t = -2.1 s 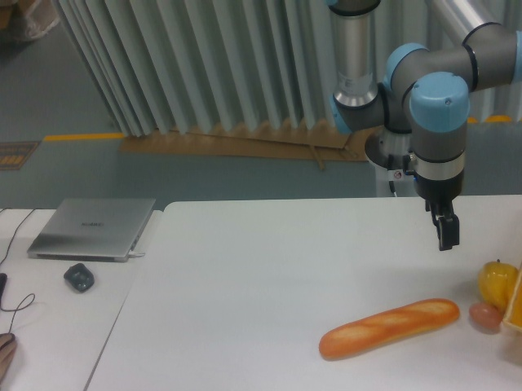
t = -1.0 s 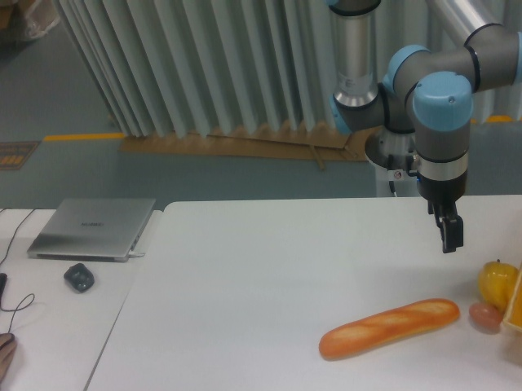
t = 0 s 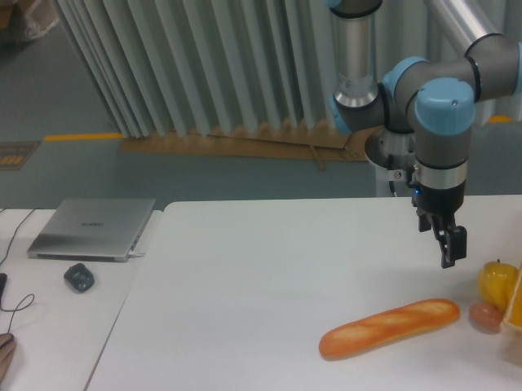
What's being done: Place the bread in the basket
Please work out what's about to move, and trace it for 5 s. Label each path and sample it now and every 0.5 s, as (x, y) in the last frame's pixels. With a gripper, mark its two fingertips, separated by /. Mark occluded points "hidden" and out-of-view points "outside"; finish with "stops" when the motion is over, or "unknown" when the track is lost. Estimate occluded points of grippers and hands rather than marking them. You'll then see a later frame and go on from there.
gripper: (447, 267)/(425, 234) (451, 273)/(423, 242) (453, 280)/(424, 250) (439, 297)/(408, 267) (431, 315)/(400, 285) (428, 326)/(400, 295) (427, 330)/(400, 299) (429, 335)/(402, 303) (432, 337)/(405, 305) (433, 339)/(406, 307) (412, 344)/(386, 311)

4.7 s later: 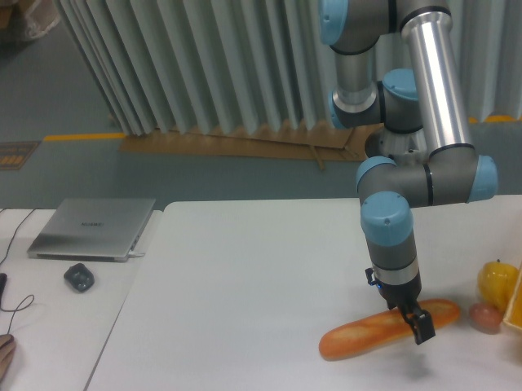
baguette bread: (389, 327) (389, 327) (390, 328) (391, 331) (393, 332) (394, 331) (395, 330) (408, 312) (427, 287) (446, 262) (482, 246)
gripper: (422, 342)/(396, 309) (412, 345)/(386, 312) (412, 345)/(386, 312) (408, 343)/(391, 319) (406, 339)/(394, 323) (405, 337)/(396, 325) (404, 334)/(398, 326) (404, 319)/(398, 311) (405, 282)/(399, 275) (438, 263)/(431, 255) (501, 247)/(494, 238)

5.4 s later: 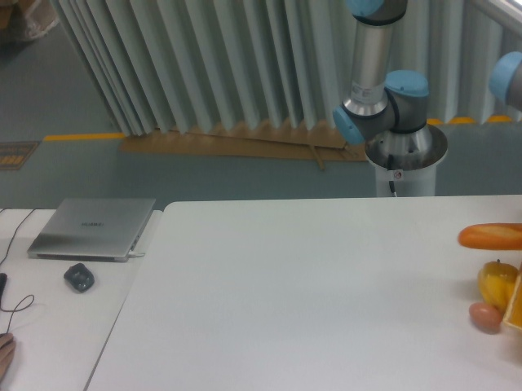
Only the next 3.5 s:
gripper: outside outside outside outside outside outside outside outside/(506, 249)

